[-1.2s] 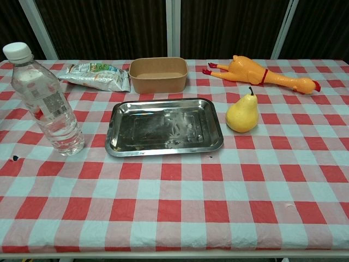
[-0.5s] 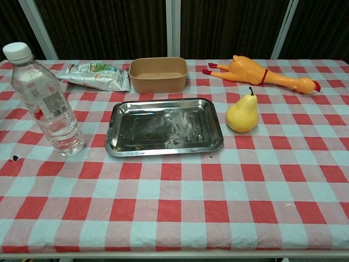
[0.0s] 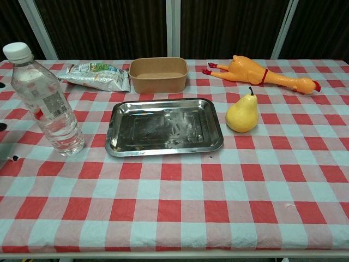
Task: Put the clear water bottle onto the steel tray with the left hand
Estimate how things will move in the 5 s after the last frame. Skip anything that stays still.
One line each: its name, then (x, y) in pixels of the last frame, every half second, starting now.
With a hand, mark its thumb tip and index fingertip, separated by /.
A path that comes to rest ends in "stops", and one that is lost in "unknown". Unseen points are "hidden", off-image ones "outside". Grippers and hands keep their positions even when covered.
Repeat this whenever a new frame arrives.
clear water bottle: (46, 102) (49, 101) (44, 96) (21, 63) (1, 22) hidden (63, 33) (81, 26) (67, 20) (50, 15) (62, 37)
left robot hand: (7, 127)/(0, 73) (54, 120)/(45, 73) (72, 109)/(57, 68) (64, 98)/(39, 59) outside outside (91, 38)/(68, 3) (108, 27)/(86, 0) (92, 22)/(71, 0) (75, 15)/(53, 0) (87, 41)/(66, 16)

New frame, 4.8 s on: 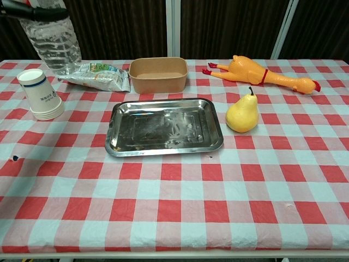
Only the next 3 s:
clear water bottle: (45, 14) (89, 62) (127, 75) (127, 82) (130, 81) (133, 85) (133, 85)
left robot hand: (69, 13)/(46, 0) (115, 71)/(95, 36) (150, 84)/(132, 54) (148, 91)/(130, 62) (158, 69)/(142, 20) outside outside

